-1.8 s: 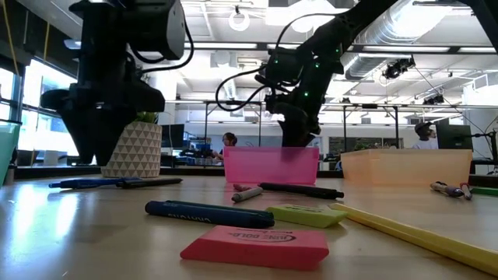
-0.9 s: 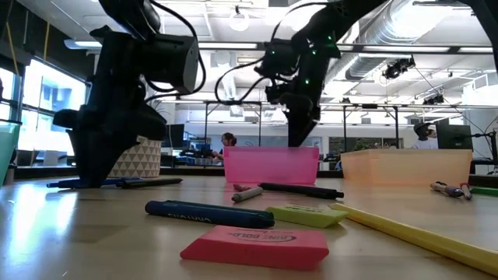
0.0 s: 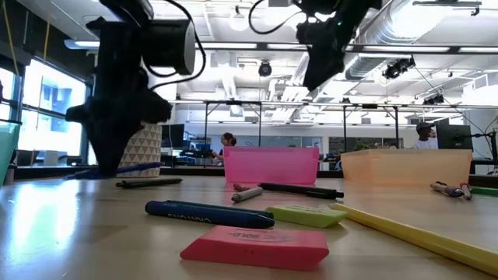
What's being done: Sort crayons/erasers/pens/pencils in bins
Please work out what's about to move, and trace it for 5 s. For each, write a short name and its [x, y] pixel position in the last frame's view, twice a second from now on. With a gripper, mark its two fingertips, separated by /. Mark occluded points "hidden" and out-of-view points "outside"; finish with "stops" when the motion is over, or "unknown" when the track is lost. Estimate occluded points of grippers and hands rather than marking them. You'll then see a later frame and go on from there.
blue pen: [113, 171] [158, 122] [219, 68] [242, 36] [244, 34] [246, 41] [258, 61] [271, 81] [305, 98] [341, 113] [367, 128]
robot's left gripper: [109, 172]/[109, 173] [157, 125]/[158, 124] [218, 73]/[219, 72] [241, 43]/[242, 42] [244, 44]/[244, 42] [245, 42]/[245, 41] [242, 49]/[244, 44] [234, 67]/[239, 60] [223, 85]/[228, 80] [205, 101]/[212, 97] [186, 116]/[194, 112]
robot's right gripper: [305, 85]/[309, 89] [298, 70]/[303, 79] [278, 40]/[282, 53] [263, 4]/[266, 22] [247, 3]/[251, 22] [243, 15]/[245, 24] [246, 25]/[246, 27] [267, 63]/[268, 64] [299, 85]/[300, 86] [335, 102]/[335, 102] [362, 122]/[362, 122]

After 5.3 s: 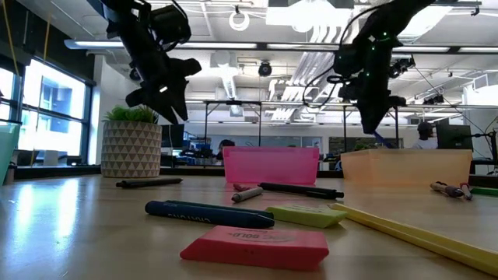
black pen: [149, 183] [149, 183] [149, 183] [149, 183] [149, 183] [149, 183] [149, 183] [149, 183] [147, 182] [149, 178] [172, 156]
robot's left gripper: [176, 122]/[184, 119] [175, 123]/[184, 119] [174, 123]/[182, 120] [164, 127]/[174, 123] [161, 126]/[171, 121] [152, 124]/[162, 119] [149, 136]/[160, 132] [155, 171]/[167, 170] [149, 186]/[159, 186] [154, 187]/[155, 187] [183, 157]/[183, 157]
robot's right gripper: [369, 134]/[370, 134] [379, 147]/[380, 147] [376, 148]/[383, 148] [370, 128]/[377, 129] [358, 117]/[365, 119] [354, 111]/[361, 114] [353, 110]/[361, 112] [354, 111]/[360, 112] [354, 112]/[360, 113] [352, 114]/[356, 116] [335, 108]/[337, 112]

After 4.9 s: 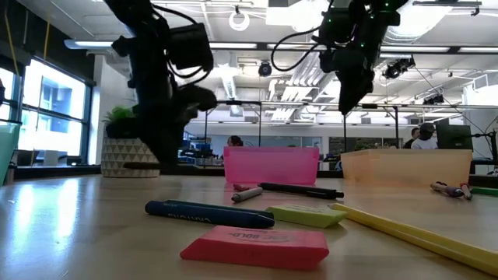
black pen: [161, 166] [217, 117] [250, 82] [259, 63] [263, 50] [264, 45] [265, 48] [287, 72] [323, 108] [365, 119] [386, 136]
robot's left gripper: [171, 167]/[172, 167] [229, 112]/[229, 112] [255, 75]/[255, 75] [261, 60]/[261, 59] [266, 37]/[266, 36] [266, 38]/[266, 37] [265, 40]/[267, 38] [256, 66]/[261, 61] [247, 82]/[253, 79] [240, 91]/[246, 88] [235, 94]/[242, 91]
robot's right gripper: [341, 111]/[343, 114] [319, 95]/[319, 100] [294, 57]/[292, 66] [272, 36]/[271, 45] [266, 25]/[265, 34] [265, 25]/[265, 28] [265, 28]/[265, 29] [274, 47]/[274, 48] [314, 93]/[314, 94] [355, 108]/[356, 108] [376, 132]/[377, 132]

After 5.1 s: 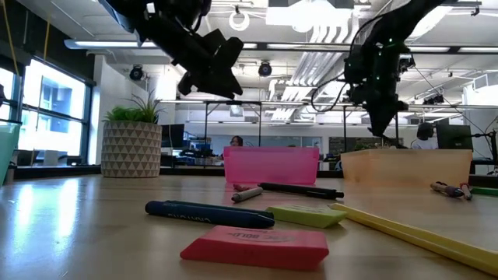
robot's left gripper: [233, 95]/[240, 92] [200, 117]/[208, 116] [165, 124]/[173, 122] [157, 128]/[164, 126] [154, 129]/[160, 127] [127, 132]/[130, 131] [116, 132]/[122, 131] [109, 132]/[116, 132] stops
robot's right gripper: [378, 136]/[378, 136] [382, 154]/[384, 155] [372, 137]/[378, 139] [340, 90]/[344, 95] [313, 43]/[314, 52] outside outside [271, 35]/[261, 40] [266, 106]/[250, 105] [254, 161]/[237, 158] [261, 202]/[244, 197]

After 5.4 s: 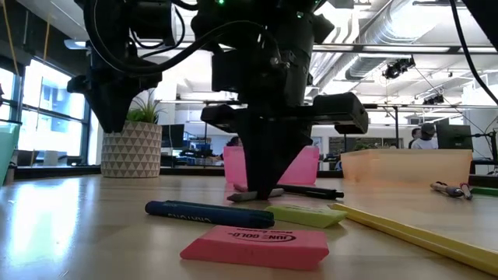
light grey pen: [256, 195] [263, 193] [272, 133] [309, 99] [373, 84] [412, 65] hidden hidden hidden hidden hidden
robot's left gripper: [109, 132]/[117, 132] [110, 132]/[117, 132] [109, 131]/[114, 131] [131, 126]/[134, 124] [182, 95]/[183, 88] [220, 21]/[218, 6] [225, 3]/outside [211, 5]/outside outside [244, 41]/[235, 2] [247, 157]/[236, 155]
robot's right gripper: [260, 205]/[258, 204] [268, 193]/[268, 193] [263, 122]/[263, 122] [307, 101]/[307, 101] [368, 82]/[368, 82] [452, 62]/[452, 62] outside outside outside outside outside

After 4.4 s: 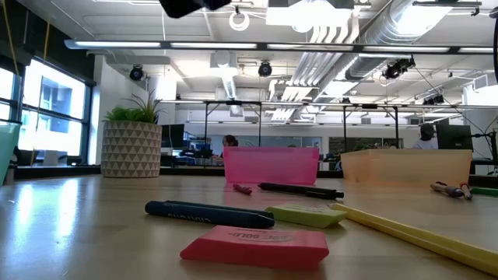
pink eraser: [255, 247] [255, 247] [255, 247] [255, 247] [253, 243] [248, 232] [275, 157] [327, 100] [330, 107] [309, 122] [286, 133]
robot's left gripper: [233, 20]/outside [240, 143]/[227, 136] [276, 196]/[273, 202] [269, 223]/[261, 244] [261, 264]/outside outside [286, 159]/[288, 157] [327, 102]/[331, 100] [329, 106]/[333, 105] [308, 116]/[311, 115] [281, 125]/[283, 125]
robot's right gripper: outside outside outside outside outside outside outside outside [479, 19]/[472, 30] [434, 35]/[436, 42] [399, 43]/[408, 50]

